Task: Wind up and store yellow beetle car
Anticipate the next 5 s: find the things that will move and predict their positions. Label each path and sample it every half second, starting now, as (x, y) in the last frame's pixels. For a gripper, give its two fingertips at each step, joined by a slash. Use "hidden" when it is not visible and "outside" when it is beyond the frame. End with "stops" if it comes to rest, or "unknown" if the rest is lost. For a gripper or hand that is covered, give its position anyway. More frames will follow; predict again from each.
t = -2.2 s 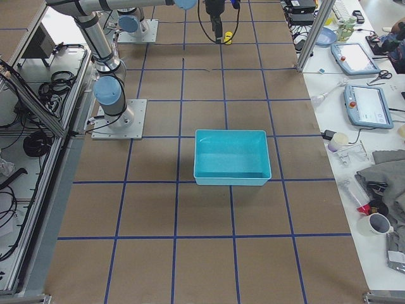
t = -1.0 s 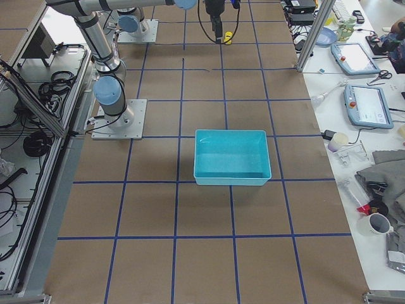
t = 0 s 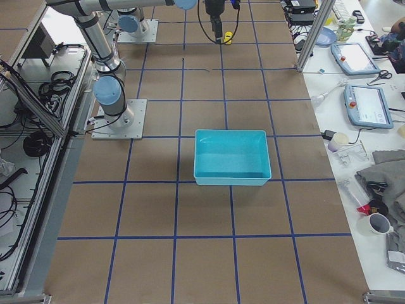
robot's left gripper: outside outside outside outside outside/(221, 0) (232, 10)/(223, 15) (237, 23)/(224, 24) (238, 30)/(225, 30) (235, 34)/(222, 33) (237, 36)/(226, 35) (234, 38)/(224, 37)

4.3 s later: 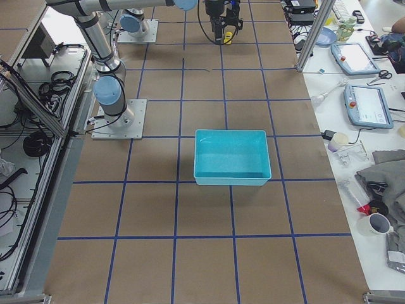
yellow beetle toy car: (228, 38) (228, 37) (228, 36) (228, 34) (227, 29) (227, 29) (228, 34) (234, 59) (242, 86) (248, 106) (254, 125)
robot's left gripper: (237, 35)/(225, 34) (235, 37)/(225, 36) (233, 38)/(225, 37) (232, 36)/(226, 35) (231, 31)/(225, 31) (229, 26)/(223, 26) (232, 24)/(221, 24) (233, 23)/(221, 23) (233, 23)/(220, 24) (231, 15)/(220, 18) (227, 2)/(217, 7)

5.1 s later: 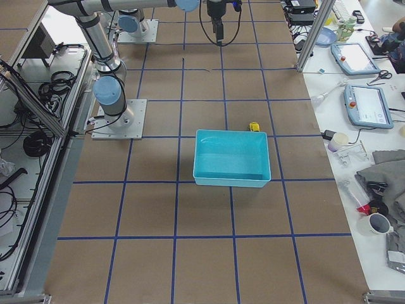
yellow beetle toy car: (255, 130) (255, 130) (255, 130) (255, 130) (255, 130) (255, 130) (256, 123) (254, 118) (243, 135) (232, 151) (229, 158)
robot's left gripper: outside/(216, 3) outside outside stops
robot's right gripper: (216, 34)/(220, 46) (223, 54)/(230, 67) (233, 86)/(248, 95) (242, 110)/(260, 112) (245, 125)/(263, 125) (247, 129)/(261, 129) (251, 126)/(259, 125) (252, 106)/(261, 104) (242, 123)/(251, 123) (227, 148)/(237, 148) (225, 158)/(234, 158)

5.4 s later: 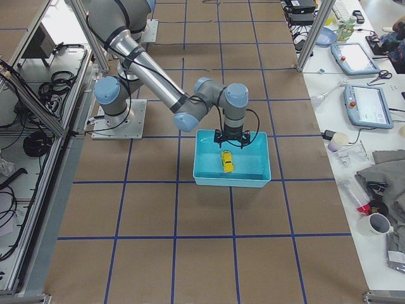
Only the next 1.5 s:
robot's right gripper: (221, 148)/(240, 149) (224, 111)/(244, 116) (223, 73)/(240, 82) (221, 43)/(231, 54)

